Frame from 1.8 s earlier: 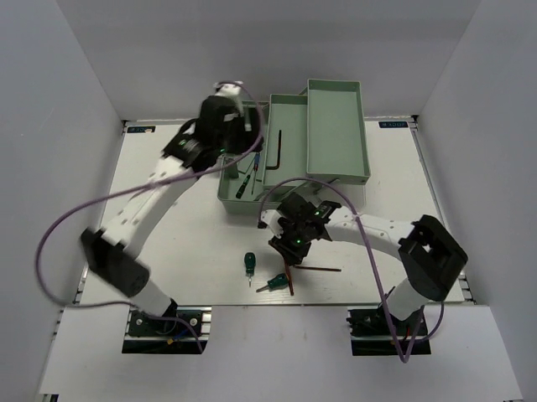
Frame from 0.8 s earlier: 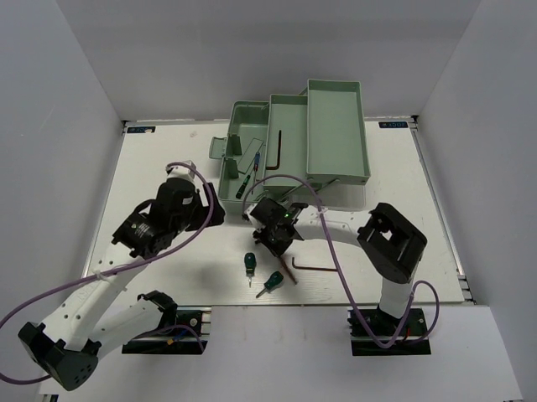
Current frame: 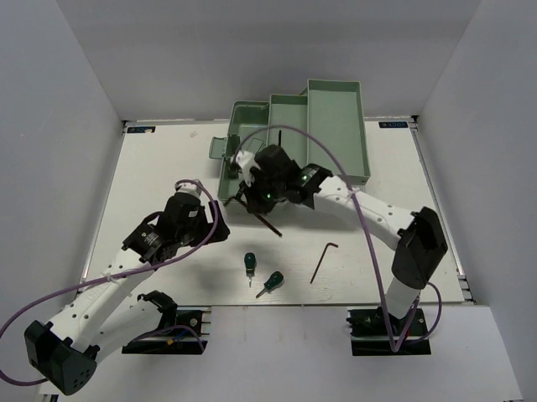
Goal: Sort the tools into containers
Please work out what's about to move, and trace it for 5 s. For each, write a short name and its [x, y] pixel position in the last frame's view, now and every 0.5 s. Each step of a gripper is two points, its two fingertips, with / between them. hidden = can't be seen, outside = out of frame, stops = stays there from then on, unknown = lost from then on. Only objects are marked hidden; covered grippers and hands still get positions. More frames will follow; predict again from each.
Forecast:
large brown hex key: [257, 215] [272, 133] [286, 144] [291, 148] stops
thin brown hex key: [322, 260] [322, 260] [322, 260] [322, 260] [322, 260] [318, 259] [313, 260] [304, 255] [269, 237] [271, 183] [282, 155]
robot's left gripper: [203, 234]/[227, 230] [220, 231]/[243, 230] [266, 221]/[284, 229] [307, 244]/[320, 254] [315, 257]/[325, 264] [316, 260]/[318, 261] [311, 260]/[311, 260] [304, 253]/[304, 253] [269, 233]/[269, 233] [268, 178]/[268, 178] [278, 142]/[283, 143]
robot's right gripper: [249, 208]/[249, 208] [270, 125]/[270, 125] [279, 131]/[289, 127] [347, 95]/[356, 95] [349, 126]/[358, 126] [353, 129]/[362, 130] [354, 131]/[363, 132] [354, 134]/[362, 135] [355, 134]/[364, 135] [350, 147]/[357, 147] [331, 186]/[338, 177]

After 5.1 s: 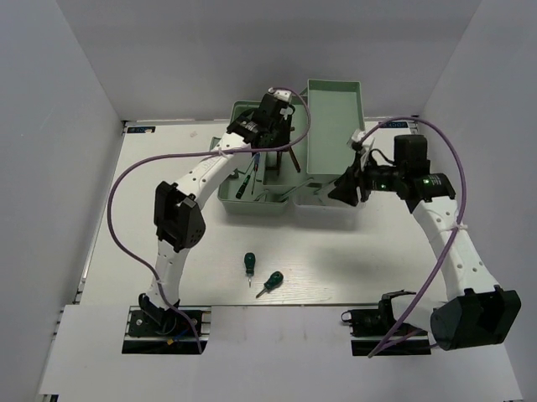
stubby green screwdriver with orange cap: [271, 283] [271, 283] [271, 283] [271, 283] hidden hidden hidden [339, 151] stops
stubby green screwdriver: [250, 267] [250, 267] [250, 267] [250, 267] [250, 267] [250, 267] [250, 267] [251, 266] [262, 250] [318, 138] [321, 149]
robot's left gripper: [273, 144]/[285, 146] [249, 163]/[254, 163] [209, 236]/[230, 234] [212, 245]/[233, 242] [232, 248]/[253, 246] [238, 250]/[259, 250] [240, 256]/[261, 258] [244, 259]/[259, 262] [260, 241]/[270, 245] [315, 121]/[326, 124] [317, 134]/[337, 139]
robot's right gripper: [327, 194]/[333, 184] [306, 265]/[294, 240] [291, 289]/[277, 270] [274, 285]/[270, 276] [279, 252]/[276, 240] [308, 155]/[313, 143] [326, 147]/[337, 130] [327, 150]/[343, 133] [341, 146]/[341, 146] [362, 150]/[374, 148] [372, 155]/[386, 154]

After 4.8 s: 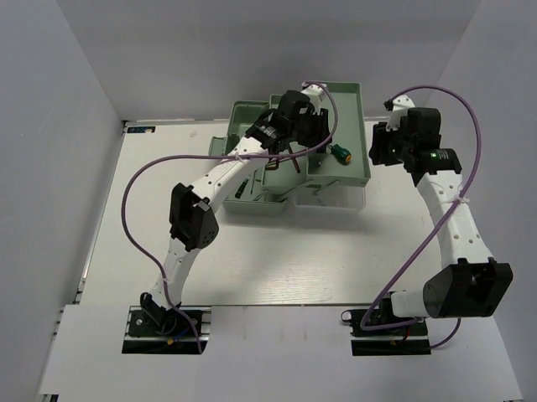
robot's left gripper: [321, 137]/[331, 139] [312, 129]/[334, 134] [206, 148]/[230, 145] [200, 175]/[222, 169] [203, 180]/[223, 173] [207, 184]/[227, 178] [219, 177]/[237, 177] [281, 174]/[294, 187] [332, 204]/[338, 228] [331, 195]/[339, 218] [338, 207]/[338, 207]
robot's right gripper: [371, 153]/[383, 151] [369, 161]/[382, 160] [368, 170]/[380, 170] [361, 179]/[372, 180] [359, 181]/[369, 182] [355, 188]/[364, 190] [356, 187]/[362, 188] [369, 180]/[381, 182] [380, 196]/[392, 199] [380, 199]/[391, 202] [379, 203]/[390, 206]

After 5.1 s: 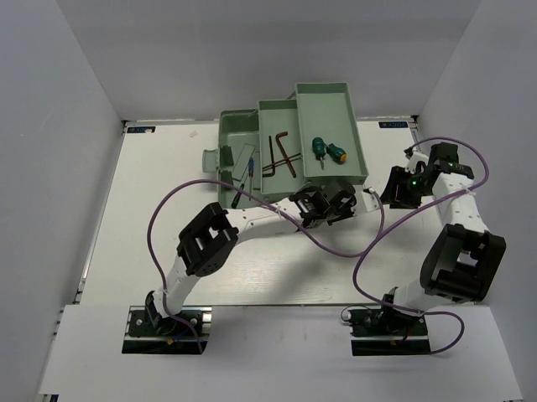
large brown hex key: [285, 153] [278, 159] [273, 159] [265, 161] [253, 165] hidden [247, 168] [247, 168] [247, 167] [246, 166] hidden
thin brown hex key: [282, 162] [276, 168] [271, 168] [264, 170] [251, 176] hidden [243, 179] [243, 179] [243, 179] [243, 177] [237, 177]
stubby green screwdriver with orange cap: [334, 152] [326, 152] [319, 148] [310, 144] [296, 146] [289, 149] [289, 150] [289, 150] [288, 149] [286, 148] [275, 152]
stubby green screwdriver: [320, 151] [306, 155] [296, 153] [287, 152] [273, 159] [264, 163] [264, 163] [264, 163] [264, 163] [261, 161] [248, 163]
green toolbox with clear lid: [289, 156] [281, 160] [276, 161] [268, 162] [259, 166] [256, 168] [256, 168] [256, 168] [256, 167] [258, 165] [260, 159]
small dark hex key: [271, 158] [264, 165] [259, 166] [252, 169] [240, 174] hidden [233, 177] [233, 177] [233, 176] [233, 175] [230, 172]
slim blue screwdriver: [251, 175] [245, 184] [242, 187] [237, 190] [227, 196] hidden [222, 199] [222, 199] [223, 198] [224, 196] hidden
slim black and green screwdriver: [240, 191] [235, 200] [233, 203] hidden hidden [212, 218] [212, 218] [212, 218] [214, 217] [218, 215] [224, 213]
robot's left gripper: [341, 207]/[341, 207] [342, 205]/[342, 205] [343, 200]/[343, 200] [340, 196]/[340, 197] [339, 184]/[349, 197] [318, 148]/[338, 162] [180, 189]/[204, 178] [167, 245]/[188, 233] [177, 241]/[196, 228] [180, 239]/[198, 227] [180, 227]/[197, 217]
robot's right gripper: [379, 203]/[390, 206] [372, 202]/[387, 208] [363, 199]/[366, 200] [338, 194]/[340, 195] [322, 188]/[322, 189] [316, 185]/[317, 186] [316, 184]/[317, 185] [317, 183]/[317, 184] [317, 183]/[318, 184] [319, 171]/[320, 172] [320, 156]/[320, 156]

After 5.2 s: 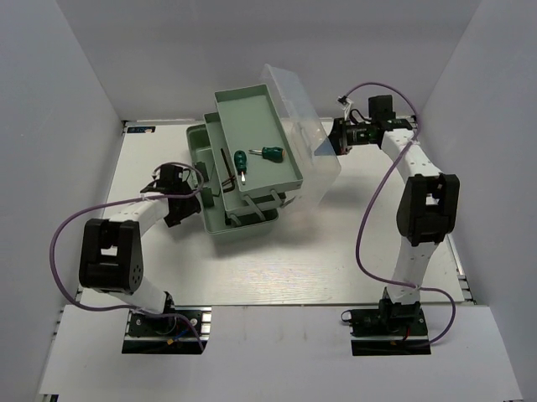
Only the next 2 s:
stubby green screwdriver with orange cap: [269, 154] [263, 162] [254, 167] stops
stubby green screwdriver: [241, 165] [233, 167] [228, 175] stops
green toolbox with clear lid: [260, 157] [257, 154] [247, 163] stops
robot's left gripper: [181, 221]/[198, 211] [187, 203]/[204, 195] [191, 197]/[208, 188] [179, 196]/[197, 186] [164, 181]/[189, 173]
robot's right gripper: [314, 153]/[314, 153] [300, 155]/[300, 155] [286, 161]/[287, 159] [294, 164]/[308, 150] [313, 164]/[335, 156]

